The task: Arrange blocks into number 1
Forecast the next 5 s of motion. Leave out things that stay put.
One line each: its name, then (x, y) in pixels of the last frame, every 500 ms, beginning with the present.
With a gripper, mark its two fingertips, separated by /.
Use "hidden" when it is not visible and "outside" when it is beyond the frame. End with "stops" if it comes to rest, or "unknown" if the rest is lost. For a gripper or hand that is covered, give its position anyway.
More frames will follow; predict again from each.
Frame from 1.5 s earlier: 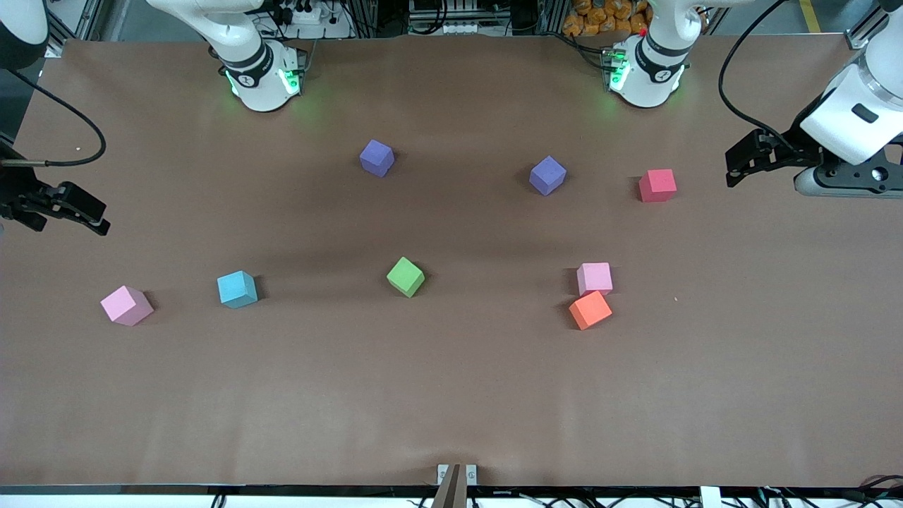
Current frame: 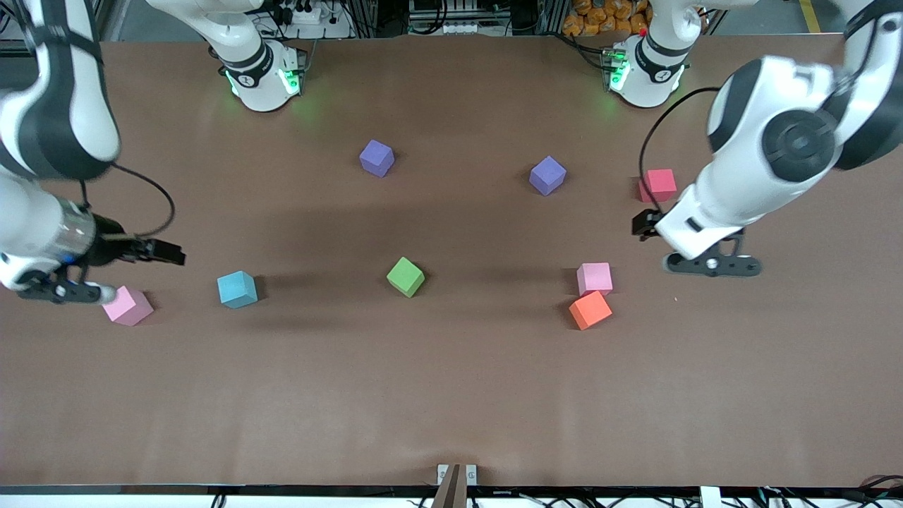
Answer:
purple block: (377, 158) (377, 158) (377, 158) (377, 158) (377, 158) (377, 158) (377, 158) (377, 158) (378, 159) (385, 164) (407, 173)
pink block: (594, 278) (594, 278) (594, 278) (594, 278) (594, 278) (594, 279) (593, 280) (592, 281) (588, 284) (577, 281) (576, 272)
robot's left gripper: (643, 238)/(694, 240) (604, 251)/(647, 251) (582, 261)/(621, 259) (580, 273)/(618, 271) (578, 274)/(615, 272) (575, 277)/(609, 275) (581, 281)/(604, 279) (582, 282)/(603, 280) (576, 283)/(598, 281) (564, 278)/(586, 276) (563, 269)/(586, 266)
robot's right gripper: (139, 259)/(184, 261) (182, 282)/(223, 279) (229, 267)/(268, 270) (278, 200)/(308, 221) (329, 159)/(357, 178) (342, 155)/(372, 170) (351, 156)/(380, 172) (362, 151)/(392, 164) (367, 150)/(392, 161) (376, 155)/(394, 161) (396, 167)/(417, 168)

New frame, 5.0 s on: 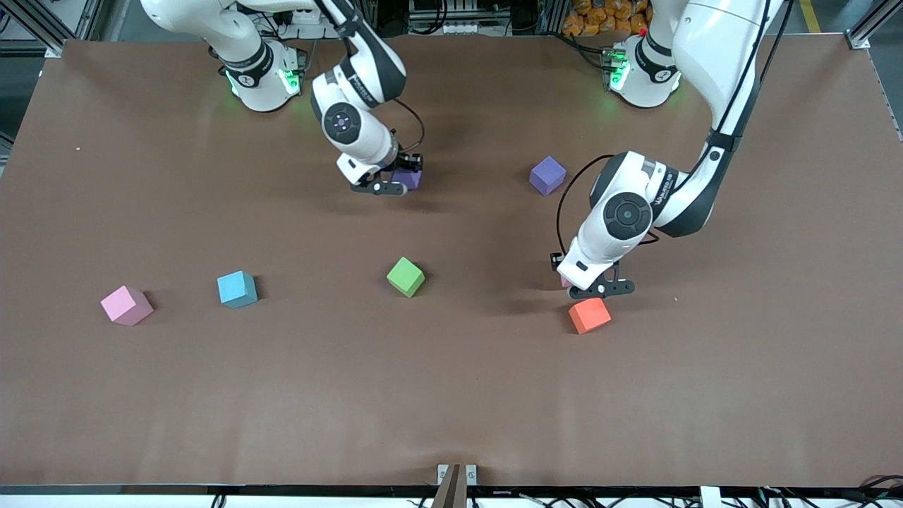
purple block: (406, 174) (413, 171) (420, 168) (427, 165) (427, 161) (427, 158) hidden hidden hidden hidden hidden
pink block: (576, 272) hidden hidden hidden hidden (451, 208) (440, 194) (434, 191) (430, 187) stops
robot's left gripper: (563, 270)/(586, 267) (552, 263)/(575, 260) (531, 252)/(553, 249) (505, 237)/(527, 233) (480, 228)/(502, 224) (439, 206)/(460, 202) (428, 192)/(449, 190) (421, 186)/(442, 185) (418, 185)/(439, 184) (416, 182)/(436, 181) (409, 176)/(436, 176)
robot's right gripper: (394, 167)/(415, 168) (407, 157)/(429, 156) (416, 156)/(444, 155) (410, 160)/(443, 160) (354, 192)/(390, 196) (295, 233)/(326, 248) (283, 262)/(311, 281) (304, 276)/(329, 299) (341, 283)/(363, 309) (352, 286)/(374, 312) (362, 288)/(386, 313)

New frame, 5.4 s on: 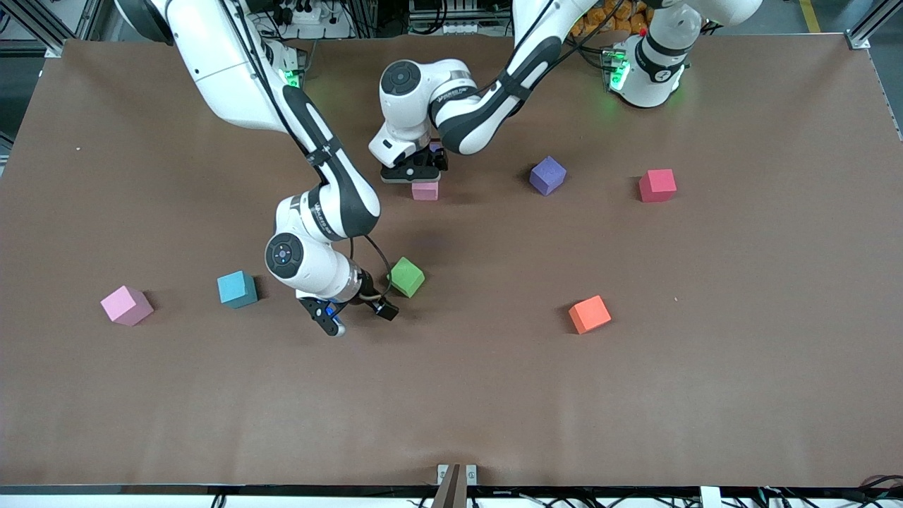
green block: (405, 277) (405, 277) (406, 277) (412, 276) (413, 269) (406, 251) (413, 231) (419, 218) (424, 211) stops
orange block: (590, 315) (590, 315) (590, 315) (590, 315) (590, 315) (590, 315) (590, 315) (590, 315) (591, 315) (563, 302) (516, 281)
robot's left gripper: (398, 175)/(433, 175) (417, 190)/(455, 186) (482, 236)/(522, 228) (567, 290)/(605, 274) (573, 306)/(607, 286) (578, 311)/(610, 291) (579, 318)/(610, 298) (577, 323)/(608, 302) (575, 322)/(605, 302) (585, 323)/(606, 309) (540, 309)/(562, 299)
robot's right gripper: (370, 287)/(394, 311) (385, 280)/(409, 304) (391, 275)/(416, 297) (403, 270)/(424, 282) (409, 263)/(429, 271) (398, 237)/(422, 235) (407, 221)/(430, 218) (405, 217)/(428, 215) (412, 209)/(434, 207) (408, 208)/(443, 205) (342, 235)/(382, 235)

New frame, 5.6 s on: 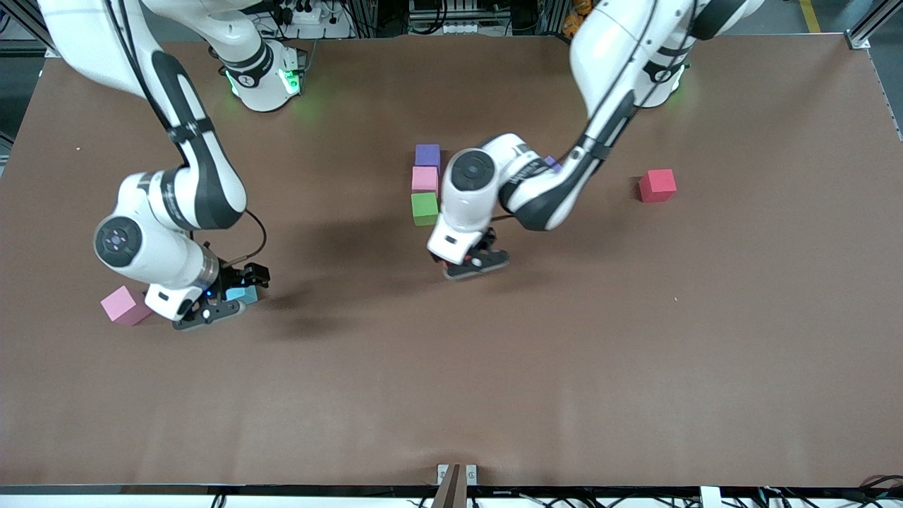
orange block: (457, 254) (445, 246) (433, 238) (427, 232) (427, 229) (427, 227) (426, 226) (426, 226) (426, 226) (426, 226) hidden
light blue block: (237, 289) (237, 289) (237, 289) (237, 289) (238, 289) (240, 290) (246, 290) (296, 287) (374, 278) (423, 269) (443, 260)
robot's left gripper: (446, 262)/(469, 256) (421, 244)/(444, 239) (415, 234)/(438, 231) (414, 232)/(437, 229) (414, 226)/(437, 223) (409, 226)/(445, 220) (423, 240)/(462, 231) (500, 287)/(543, 272) (574, 302)/(619, 285) (628, 300)/(675, 283) (655, 270)/(704, 259)
robot's right gripper: (225, 297)/(264, 285) (209, 312)/(247, 295) (208, 306)/(244, 290) (210, 302)/(246, 286) (219, 298)/(252, 283) (232, 291)/(260, 280) (233, 292)/(254, 285) (265, 290)/(287, 286) (364, 271)/(388, 271) (414, 268)/(437, 266) (431, 255)/(454, 253)

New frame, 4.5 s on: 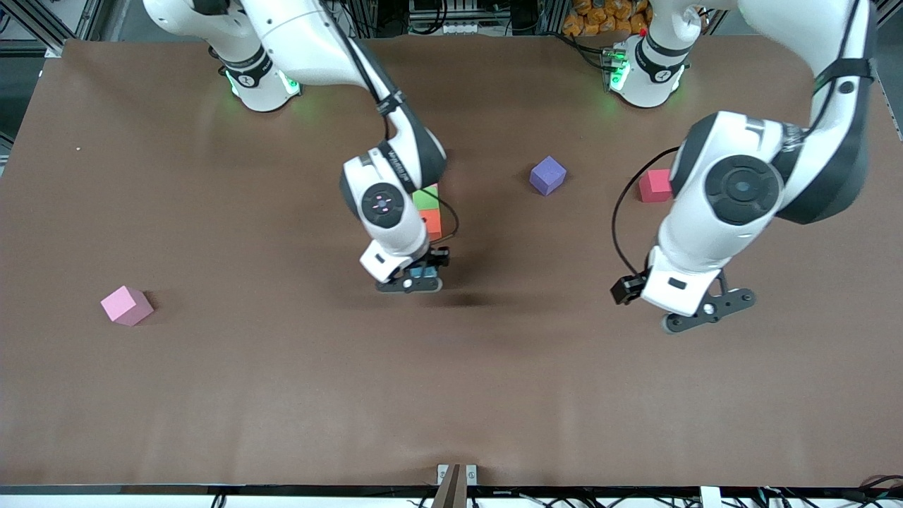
light blue block: (422, 270) (443, 261) (437, 254) (430, 250) (425, 250) stops
robot's left gripper: (627, 301)/(674, 283) (654, 271)/(703, 260) (698, 241)/(749, 233) (706, 240)/(756, 233) (703, 241)/(753, 234) (710, 240)/(762, 235) (737, 236)/(796, 232) (749, 209)/(811, 207) (756, 183)/(820, 181) stops
robot's right gripper: (412, 268)/(436, 267) (431, 255)/(454, 253) (425, 249)/(448, 247) (419, 246)/(442, 245) (410, 254)/(433, 252) (411, 248)/(434, 246) (401, 247)/(436, 244) (367, 259)/(405, 259) (230, 261)/(278, 265) (126, 234)/(178, 239) (73, 208)/(127, 217)

